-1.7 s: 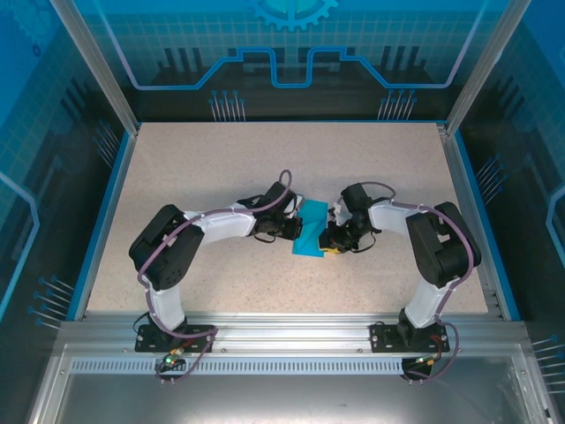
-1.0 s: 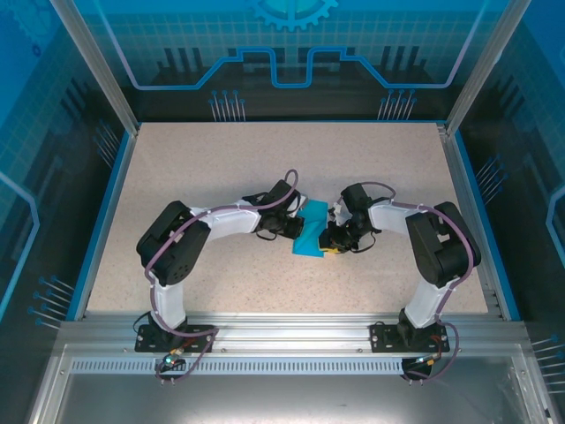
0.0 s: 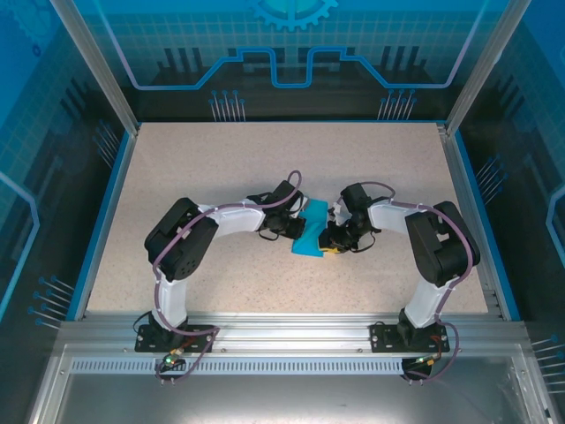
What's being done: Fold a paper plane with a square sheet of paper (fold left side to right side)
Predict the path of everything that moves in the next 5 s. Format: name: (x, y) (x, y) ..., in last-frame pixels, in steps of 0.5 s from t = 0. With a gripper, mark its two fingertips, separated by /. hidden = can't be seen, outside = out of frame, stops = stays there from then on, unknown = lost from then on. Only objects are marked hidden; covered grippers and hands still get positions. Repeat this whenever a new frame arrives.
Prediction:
robot's left gripper: (298, 231)/(299, 231) (297, 231)/(299, 231) (297, 231)/(299, 231) (297, 231)/(299, 231) (297, 231)/(299, 231) (297, 231)/(299, 231) (296, 230)/(300, 231) (289, 221)/(301, 226) (306, 245)/(316, 248) (303, 246)/(313, 249) (300, 246)/(311, 249)
robot's right gripper: (319, 248)/(323, 250) (319, 248)/(323, 250) (316, 223)/(319, 225) (308, 222)/(311, 224) (309, 226)/(313, 228) stops

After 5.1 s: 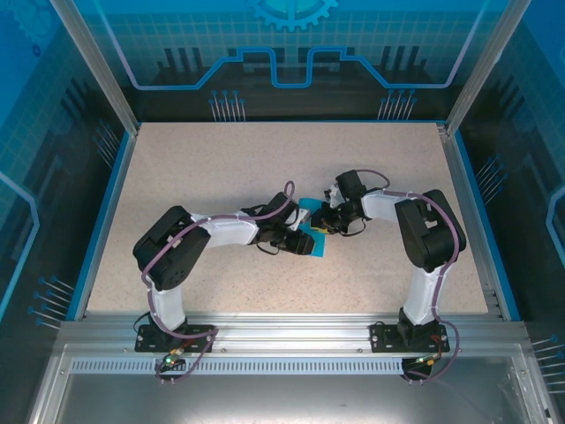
robot's left gripper: (300, 246)/(311, 249) (299, 248)/(308, 250) (291, 255)/(300, 258) (287, 237)/(297, 238) (298, 248)/(308, 249) stops
robot's right gripper: (311, 227)/(315, 229) (311, 227)/(315, 229) (311, 228)/(315, 230) (311, 228)/(315, 230) (311, 228)/(315, 230) (315, 224)/(318, 225) (306, 234)/(308, 235) (303, 240)/(305, 240) (305, 240)/(308, 240) (319, 231)/(321, 231) (324, 227)/(327, 228)

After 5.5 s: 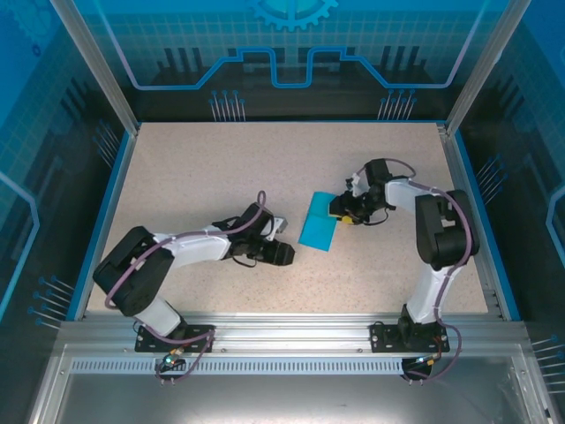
blue paper sheet: (320, 221) (320, 221) (320, 221) (320, 213) (320, 205) (317, 173) (307, 157) (302, 165) (291, 185) (276, 212) (273, 229)
robot's left gripper: (277, 256)/(291, 259) (298, 223)/(313, 225) (308, 225)/(309, 225) (304, 222)/(307, 222) (283, 212)/(300, 213) (270, 190)/(287, 193) (289, 185)/(296, 193) (294, 190)/(295, 191) (292, 209)/(294, 209) (265, 230)/(270, 232) (286, 238)/(289, 240)
robot's right gripper: (329, 214)/(337, 219) (342, 217)/(357, 226) (334, 223)/(346, 231) (319, 215)/(328, 221) (319, 212)/(320, 213) (326, 165)/(327, 165) (310, 165)/(310, 165) (308, 170)/(308, 168) (358, 171)/(373, 174) (384, 201)/(404, 207) (383, 208)/(402, 215)

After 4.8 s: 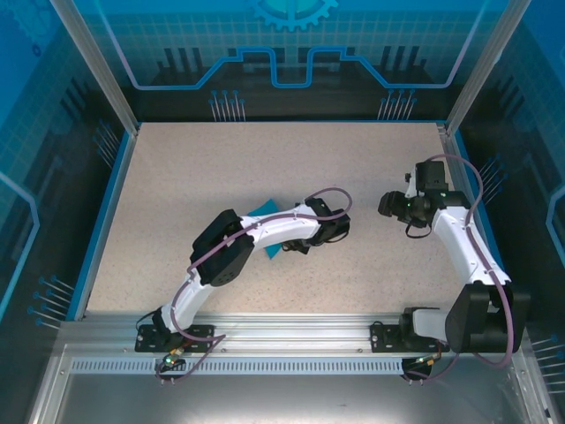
blue paper sheet: (270, 228) (277, 231) (279, 233) stops
robot's left gripper: (278, 237)/(281, 238) (285, 240)/(303, 251) (243, 232)/(270, 227) (245, 239)/(264, 227) (249, 243)/(267, 232) (262, 241)/(277, 231) (271, 239)/(278, 234) (272, 238)/(273, 238) stops
robot's right gripper: (384, 208)/(402, 215) (376, 209)/(394, 215) (306, 208)/(321, 211) (273, 212)/(285, 214) (274, 215)/(287, 217) (276, 215)/(288, 217) (276, 215)/(288, 217) (285, 208)/(300, 209) (292, 265)/(306, 248) (276, 274)/(283, 254) (272, 258)/(273, 255)

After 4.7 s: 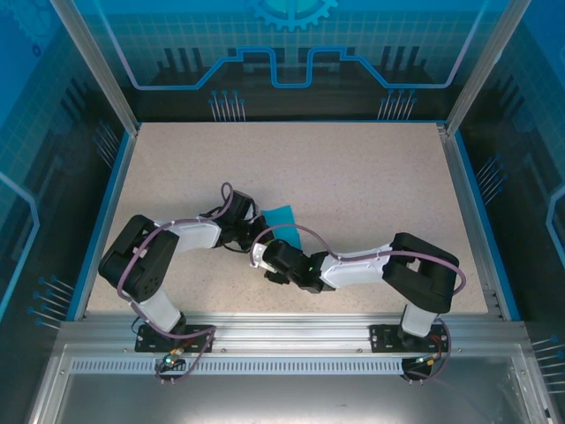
robot's left gripper: (272, 239)/(273, 239) (270, 239)/(274, 236) (254, 216)/(264, 209) (286, 216)/(294, 212) (285, 220)/(293, 217) stops
robot's right gripper: (270, 265)/(276, 250) (273, 257)/(273, 257) (275, 258)/(275, 258) (276, 259)/(276, 259) (275, 254)/(275, 254) (281, 242)/(281, 242) (291, 238)/(291, 238) stops

